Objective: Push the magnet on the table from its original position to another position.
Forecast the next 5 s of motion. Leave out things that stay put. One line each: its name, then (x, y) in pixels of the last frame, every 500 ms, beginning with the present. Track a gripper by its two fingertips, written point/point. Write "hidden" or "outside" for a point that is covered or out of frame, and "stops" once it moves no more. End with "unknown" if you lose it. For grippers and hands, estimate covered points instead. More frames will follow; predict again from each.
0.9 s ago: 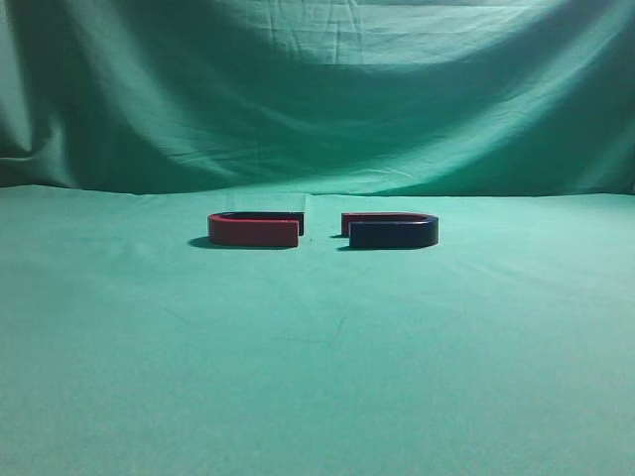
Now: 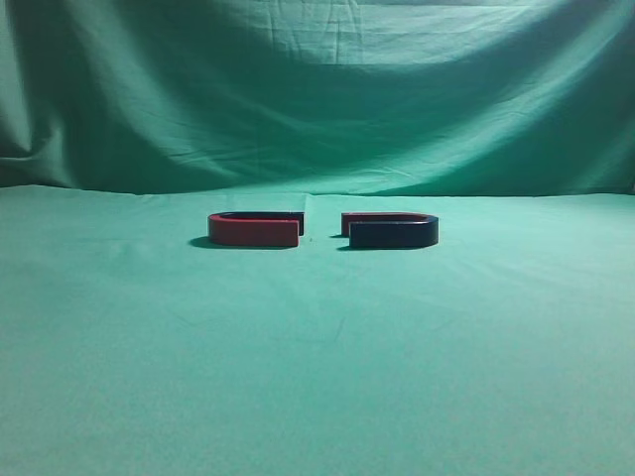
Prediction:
red and blue horseshoe magnet: (390, 230) (390, 230) (390, 230) (390, 230) (390, 230) (390, 230) (376, 229) (355, 229) (344, 229) stops
robot's right gripper: outside outside outside outside (529, 86)/(529, 86) (466, 195)/(466, 195) (430, 232)/(430, 232) (413, 227)/(413, 227) (393, 153)/(393, 153) outside outside

